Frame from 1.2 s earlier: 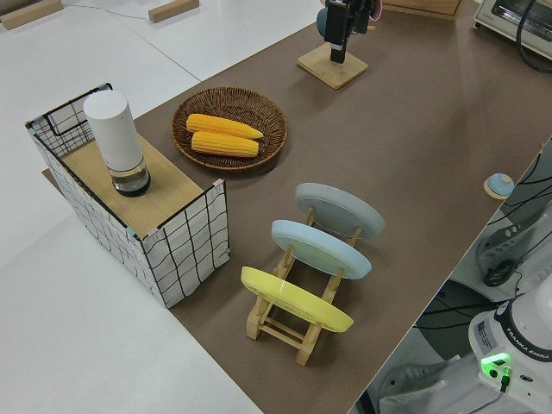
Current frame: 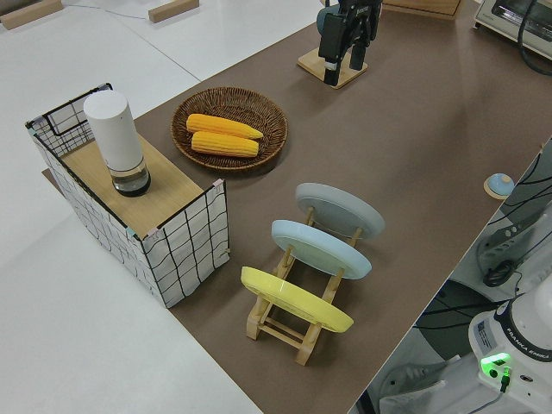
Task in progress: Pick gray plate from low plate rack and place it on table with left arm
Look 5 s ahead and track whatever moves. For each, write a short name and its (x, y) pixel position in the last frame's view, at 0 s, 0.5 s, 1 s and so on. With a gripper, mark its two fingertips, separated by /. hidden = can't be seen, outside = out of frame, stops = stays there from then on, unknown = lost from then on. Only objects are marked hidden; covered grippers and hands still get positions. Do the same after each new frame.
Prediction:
gray plate: (340, 212) (340, 212) (340, 212) (340, 211) (341, 210) (342, 207) (345, 192) (354, 172) (377, 142) (390, 124) (386, 133)
black robot gripper: (330, 84)/(355, 69) (323, 134)/(350, 125) (321, 164)/(344, 156) (324, 184)/(338, 175) (326, 204)/(332, 195) (328, 198)/(334, 190) (334, 179)/(339, 171) (343, 159)/(348, 150) (360, 135)/(365, 128) (371, 124)/(377, 118) (373, 138)/(378, 130)

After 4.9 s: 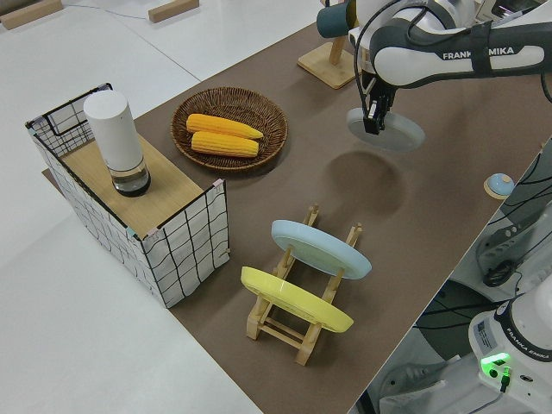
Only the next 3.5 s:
gray plate: (386, 129) (386, 144) (386, 158) (383, 163) (379, 169) stops
black robot gripper: (373, 133)/(378, 126) (374, 150)/(379, 143) (376, 168)/(380, 160) (366, 157)/(373, 145) (357, 146)/(365, 130) (352, 123)/(367, 104) (347, 97)/(370, 76) (343, 73)/(373, 49)

